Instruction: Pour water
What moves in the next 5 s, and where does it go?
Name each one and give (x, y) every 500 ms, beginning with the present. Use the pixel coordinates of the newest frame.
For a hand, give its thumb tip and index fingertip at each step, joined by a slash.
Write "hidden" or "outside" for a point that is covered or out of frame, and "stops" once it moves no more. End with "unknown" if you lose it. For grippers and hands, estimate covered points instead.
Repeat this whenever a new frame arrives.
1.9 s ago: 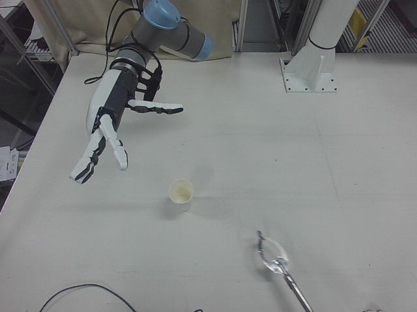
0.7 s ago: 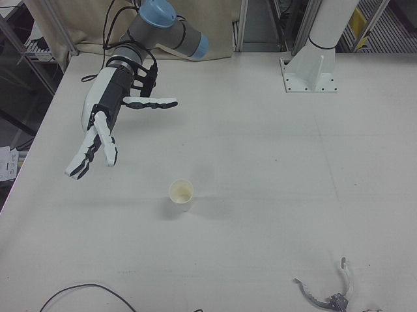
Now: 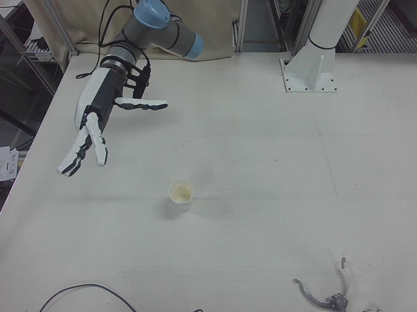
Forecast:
left robot hand: (166, 104)/(102, 164) (167, 105)/(104, 164) (167, 106)/(106, 165) (168, 107)/(107, 166) (168, 108)/(108, 167) (169, 109)/(109, 168) (169, 109)/(110, 169) (169, 110)/(111, 170) (172, 113)/(117, 173) (175, 117)/(123, 178) (180, 136)/(136, 196)

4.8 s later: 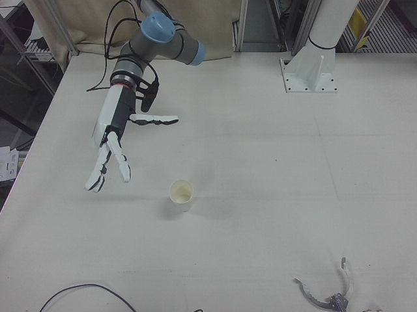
white paper cup: (181, 194) (181, 194) (181, 194) (181, 194) (181, 194) (181, 194) (182, 194) (186, 195) (190, 194) (196, 192) (215, 179)
left robot hand: (177, 119)/(127, 180) (186, 161)/(149, 221) (186, 173)/(153, 231) (182, 167)/(147, 223) (183, 167)/(149, 221) (190, 170)/(156, 223) (197, 173)/(166, 224) (206, 175)/(182, 221) (211, 181)/(194, 214) (212, 189)/(202, 203) (225, 174)/(221, 195)

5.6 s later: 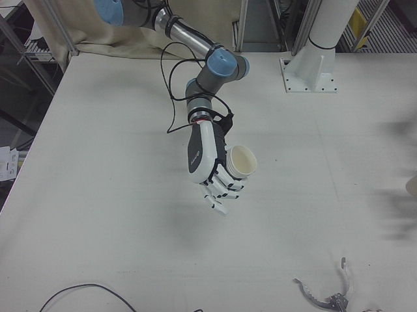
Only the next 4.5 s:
white paper cup: (237, 164) (295, 139) (354, 114) (360, 112) (364, 111) (359, 111) (343, 113) (323, 119) (282, 153) (254, 175)
brown paper cup: (414, 185) (380, 166) (346, 148) (347, 148) (351, 150) (352, 151) hidden hidden hidden hidden
left robot hand: (240, 156)/(244, 186) (304, 128)/(315, 147) (368, 99)/(387, 108) (374, 97)/(393, 107) (376, 97)/(395, 109) (371, 98)/(389, 113) (355, 100)/(371, 119) (335, 106)/(348, 130) (289, 142)/(297, 170) (257, 166)/(263, 197)
right robot hand: outside outside (337, 134)/(338, 151) (339, 136)/(341, 153) (342, 137)/(345, 155) (343, 138)/(347, 156) outside outside outside outside

